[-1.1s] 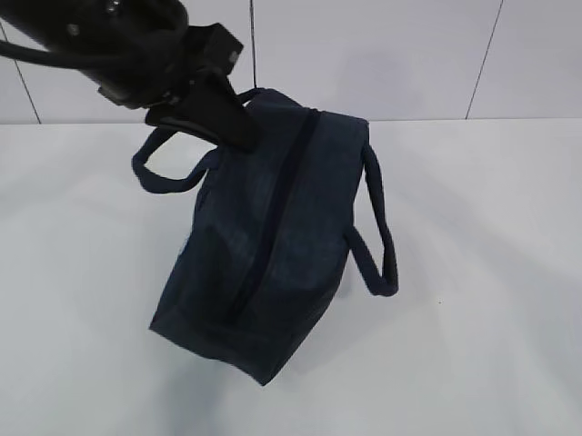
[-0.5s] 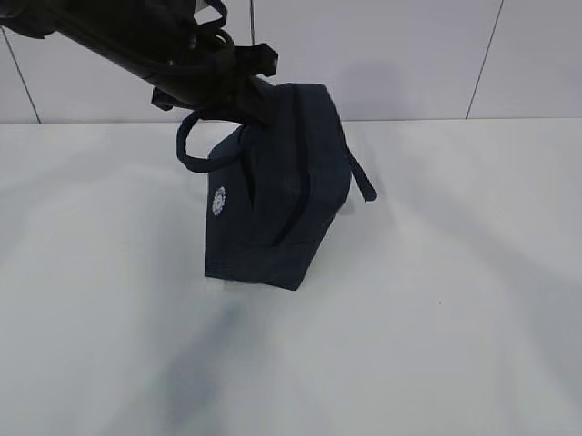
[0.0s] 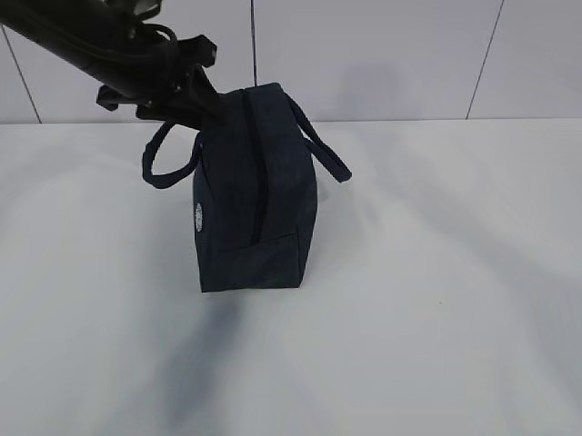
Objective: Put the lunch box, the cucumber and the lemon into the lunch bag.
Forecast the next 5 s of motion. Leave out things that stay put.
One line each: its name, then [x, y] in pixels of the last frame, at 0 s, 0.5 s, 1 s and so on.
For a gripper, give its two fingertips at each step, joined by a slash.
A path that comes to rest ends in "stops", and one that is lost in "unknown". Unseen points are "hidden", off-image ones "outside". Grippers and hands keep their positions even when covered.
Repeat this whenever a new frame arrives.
robot's left gripper: [227, 124]/[244, 118] [128, 10]/[161, 7] outside outside stops

